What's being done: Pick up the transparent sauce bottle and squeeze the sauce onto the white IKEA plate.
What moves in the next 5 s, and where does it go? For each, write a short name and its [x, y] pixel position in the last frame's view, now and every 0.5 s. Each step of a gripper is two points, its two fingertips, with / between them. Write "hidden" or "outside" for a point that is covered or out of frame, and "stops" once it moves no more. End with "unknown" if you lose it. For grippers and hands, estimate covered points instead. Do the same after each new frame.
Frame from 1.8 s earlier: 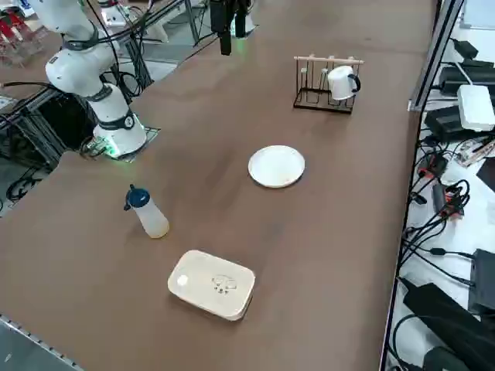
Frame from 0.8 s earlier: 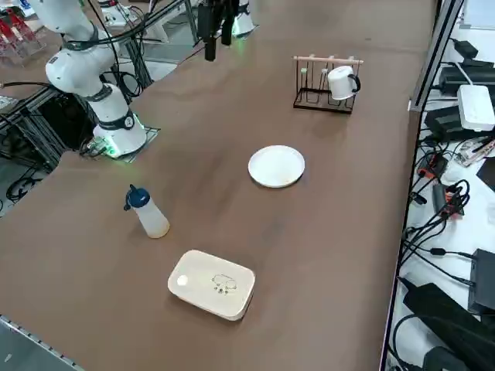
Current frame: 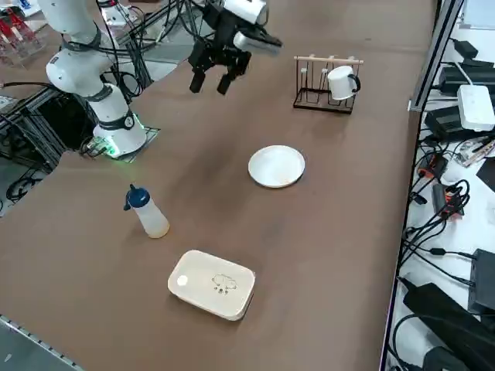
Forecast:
transparent sauce bottle with blue cap: [148, 213] [148, 213] [148, 213] [148, 213] [148, 213] [148, 213] [148, 213] [148, 213] [159, 206] [170, 200] [195, 183]
gripper: [193, 91]/[220, 93] [178, 108]/[207, 126] [162, 133]/[185, 158] [151, 154]/[169, 179] [143, 172]/[156, 195] [149, 180]/[161, 200] [147, 192]/[159, 213] [137, 203]/[148, 224] [131, 206]/[140, 224] [147, 206]/[156, 218] [178, 181]/[187, 190]

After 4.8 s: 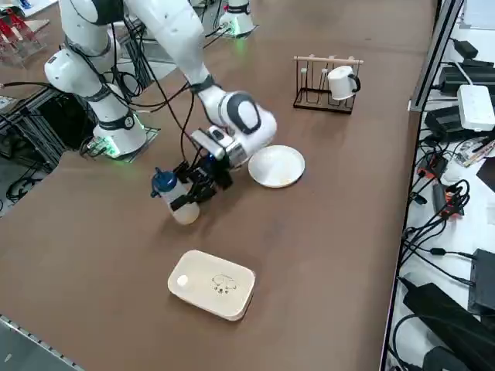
transparent sauce bottle with blue cap: [176, 197] [215, 169] [254, 140] [276, 123] [282, 117] [284, 117] [284, 119] [284, 121] [285, 123] [286, 125] [285, 128]
gripper: [160, 197]/[170, 208] [204, 163]/[214, 172] [250, 147]/[263, 152] [271, 123]/[282, 126] [275, 118]/[285, 120] [272, 131]/[282, 133] [274, 126]/[283, 127] [276, 122]/[286, 123] [277, 122]/[287, 123] [278, 125]/[289, 126] [278, 130]/[289, 130]

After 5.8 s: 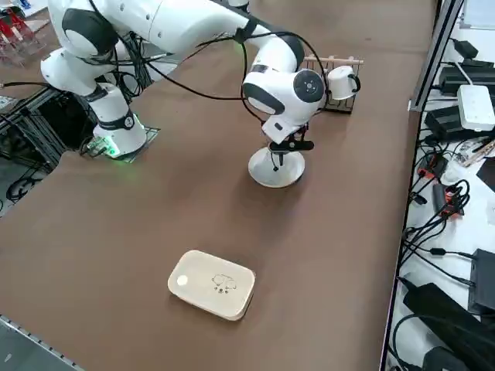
transparent sauce bottle with blue cap: [282, 134] [276, 135] [271, 136] [268, 132] [268, 124] [270, 123] [276, 122] [280, 123] [282, 125] [285, 120] [289, 114]
gripper: [273, 136]/[284, 136] [265, 139]/[276, 138] [260, 139]/[270, 139] [258, 133]/[268, 133] [258, 125]/[268, 124] [260, 126]/[269, 125] [269, 125]/[279, 124] [278, 125]/[288, 124] [275, 132]/[285, 132] [279, 128]/[289, 128] [281, 125]/[291, 126]

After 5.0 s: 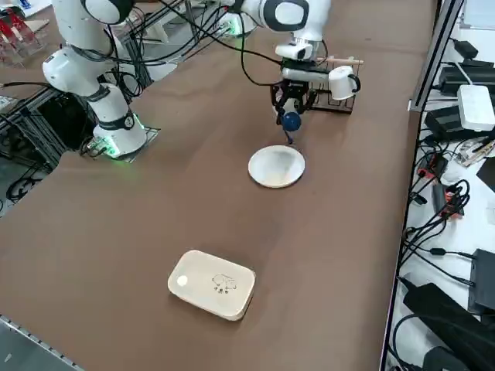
transparent sauce bottle with blue cap: [289, 114] [275, 118] [261, 122] [234, 140] [193, 171] [158, 197] [144, 209] [144, 215] [148, 219] [151, 217] [153, 216]
gripper: [281, 125]/[291, 126] [278, 125]/[289, 127] [260, 125]/[272, 130] [224, 149]/[233, 156] [176, 182]/[183, 191] [141, 198]/[146, 206] [126, 210]/[131, 219] [130, 216]/[135, 224] [135, 219]/[140, 227] [137, 219]/[144, 228] [143, 209]/[158, 229]

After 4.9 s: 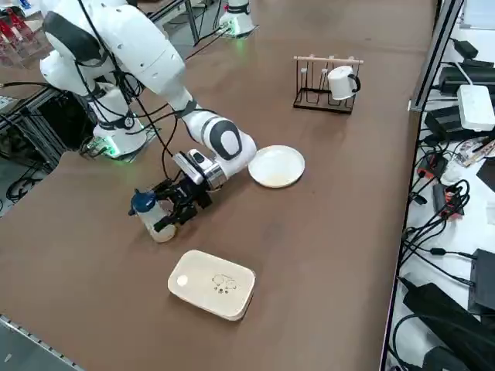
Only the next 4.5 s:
gripper: [142, 211]/[154, 229] [145, 206]/[160, 226] [161, 186]/[176, 206] [202, 161]/[219, 180] [230, 137]/[253, 157] [245, 129]/[272, 142] [251, 121]/[278, 125] [243, 107]/[269, 97] [238, 73]/[261, 57] [241, 42]/[256, 26]

